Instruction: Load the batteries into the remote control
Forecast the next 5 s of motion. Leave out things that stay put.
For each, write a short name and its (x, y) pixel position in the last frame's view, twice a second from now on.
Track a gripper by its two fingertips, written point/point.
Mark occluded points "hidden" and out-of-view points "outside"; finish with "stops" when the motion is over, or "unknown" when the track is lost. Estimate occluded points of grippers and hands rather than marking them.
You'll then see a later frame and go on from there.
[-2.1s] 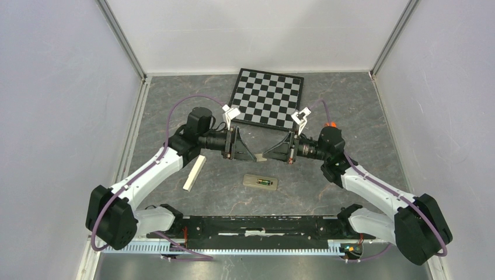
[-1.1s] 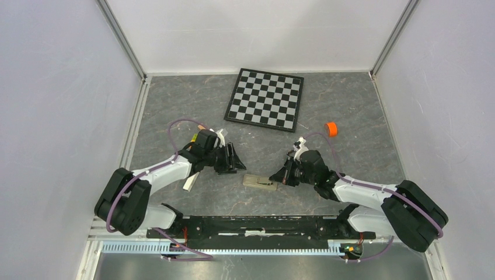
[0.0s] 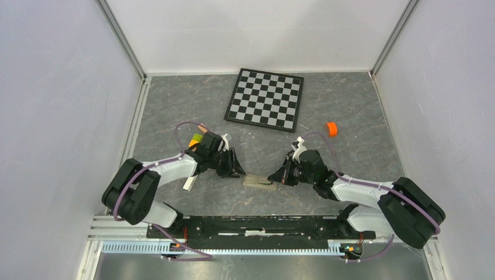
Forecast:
beige remote control: (261, 182) (261, 182) (261, 182) (261, 182) (261, 182) (261, 182) (260, 182) (259, 179) (258, 175) (258, 174) (267, 168)
robot's left gripper: (240, 176)/(245, 174) (242, 179)/(247, 177) (244, 178)/(248, 177) (244, 179)/(248, 178) (244, 179)/(248, 178) (240, 173)/(247, 171) (208, 148)/(225, 141) (199, 149)/(216, 140) stops
robot's right gripper: (269, 178)/(269, 178) (269, 180)/(269, 180) (268, 180)/(271, 181) (273, 180)/(274, 180) (270, 181)/(270, 181) (263, 176)/(274, 170) (254, 186)/(261, 167) (258, 180)/(260, 173) (257, 174)/(268, 160) (254, 179)/(264, 167) (258, 173)/(265, 165)

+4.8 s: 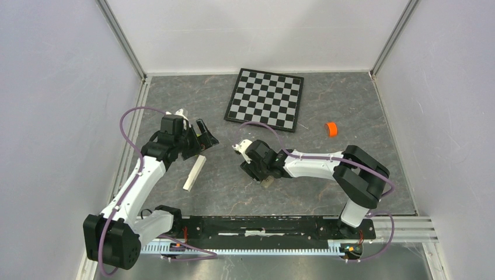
beige remote control: (258, 174) (277, 160) (315, 162) (339, 168) stops
small beige battery cover: (262, 178) hidden hidden (340, 173) (341, 173) (342, 173) (342, 173) hidden hidden hidden hidden
white remote control: (194, 172) (194, 172) (194, 172) (194, 172) (195, 173) (200, 172) (216, 165) (245, 159) (252, 166) (254, 162) (260, 148)
long white battery cover: (194, 172) (194, 172) (194, 172) (194, 172) (195, 173) (200, 172) (216, 165) (245, 159) (252, 166) (254, 162) (260, 147)
robot's left gripper: (200, 150)/(217, 142) (200, 151)/(217, 142) (198, 151)/(216, 142) (189, 152)/(208, 143) (184, 171)/(201, 161) (194, 174)/(206, 169) (207, 172)/(212, 170) (250, 157)/(252, 157) (254, 169)/(255, 170) (253, 173)/(254, 175) (248, 153)/(254, 165)
robot's right gripper: (255, 177)/(261, 168) (261, 165)/(269, 158) (309, 158)/(321, 157) (334, 163)/(349, 168) (328, 152)/(348, 158) (324, 149)/(343, 154) (308, 146)/(324, 147) (272, 156)/(280, 144) (262, 157)/(265, 142) (259, 156)/(259, 153) (266, 139)/(267, 138)

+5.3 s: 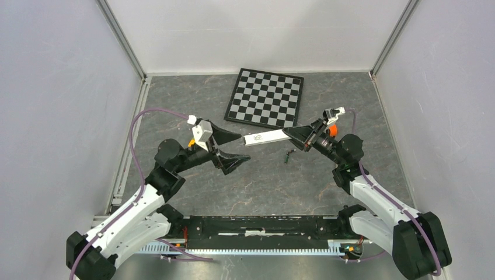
white remote control: (268, 138) (267, 139) (267, 140) (267, 139) (266, 140) (264, 142) (263, 145) (263, 145) (260, 144) (253, 145) (234, 148)
robot's left gripper: (241, 135)/(250, 154) (247, 130)/(255, 151) (253, 135)/(258, 152) (256, 138)/(259, 145) (255, 140)/(257, 148) (253, 141)/(255, 149) (251, 144)/(253, 151) (249, 144)/(252, 151) (248, 144)/(251, 151) (243, 146)/(246, 152) (225, 149)/(230, 153)
robot's right gripper: (283, 129)/(283, 131) (283, 129)/(282, 132) (282, 132)/(281, 134) (281, 132)/(281, 134) (278, 135)/(277, 137) (277, 137)/(277, 138) (279, 138)/(281, 140) (280, 139)/(281, 140) (282, 138)/(282, 138) (283, 137)/(283, 137) (289, 136)/(289, 136)

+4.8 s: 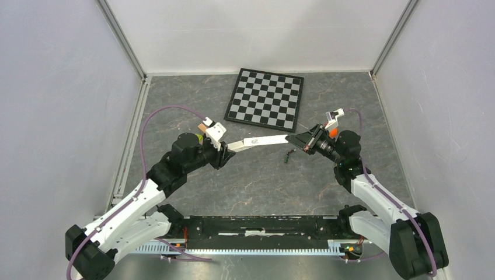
white remote control: (234, 148) (234, 149) (240, 152) (255, 166) (258, 171) (257, 170) (255, 144) (251, 129) (247, 131) (245, 134) (240, 146)
long white battery cover: (266, 140) (271, 148) (259, 153) stops
robot's left gripper: (230, 147)/(235, 152) (228, 150)/(234, 155) (234, 153)/(238, 159) (246, 165)/(247, 173) (248, 169)/(248, 177) (248, 153)/(250, 175) (223, 125)/(241, 129) (228, 125)/(243, 123) (239, 130)/(251, 126) (247, 129)/(250, 128) (242, 139)/(245, 140)
robot's right gripper: (287, 137)/(287, 137) (285, 146)/(285, 146) (274, 140)/(285, 141) (270, 164)/(272, 146) (260, 180)/(257, 161) (259, 177)/(259, 169) (256, 147)/(259, 141) (251, 139)/(256, 135) (243, 142)/(248, 138) (243, 145)/(247, 141) (263, 143)/(277, 135)

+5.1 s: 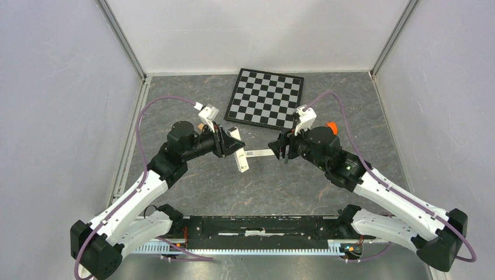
white remote control: (238, 150) (241, 154) (241, 156) (241, 155) (240, 154) (238, 149) (239, 141) (241, 137) stops
small dark green battery: (288, 156) (288, 156) (288, 156) hidden hidden (276, 151) (255, 139) (248, 143) stops
robot's left gripper: (241, 141)/(244, 143) (244, 145)/(247, 148) (245, 147)/(247, 150) (245, 146)/(247, 149) (243, 146)/(246, 149) (240, 141)/(243, 143) (239, 132)/(243, 132) (243, 128)/(244, 128) stops
robot's right gripper: (269, 143)/(283, 137) (288, 151)/(298, 151) (287, 160)/(293, 159) (288, 158)/(294, 158) (288, 155)/(288, 155) (275, 145)/(275, 145) (254, 141)/(254, 141) (249, 143)/(249, 143) stops

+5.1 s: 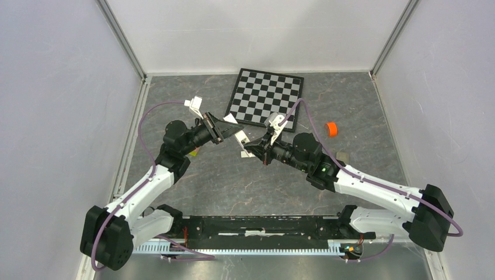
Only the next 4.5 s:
white remote control: (239, 135) (237, 135) (237, 136) (238, 135) (238, 134) (239, 130) (238, 128) (237, 126) stops
robot's left gripper: (241, 126)/(243, 125) (239, 127)/(241, 126) (240, 128)/(241, 128) (240, 127)/(242, 127) (240, 127)/(242, 126) (241, 122)/(242, 121) (239, 118)/(240, 117) stops
robot's right gripper: (246, 144)/(246, 144) (243, 144)/(243, 144) (244, 147)/(244, 146) (244, 147)/(246, 145) (243, 149)/(246, 144) (242, 151)/(251, 139) (258, 131)/(270, 127) (246, 136)/(254, 138) (238, 131)/(244, 137) (236, 130)/(239, 134)

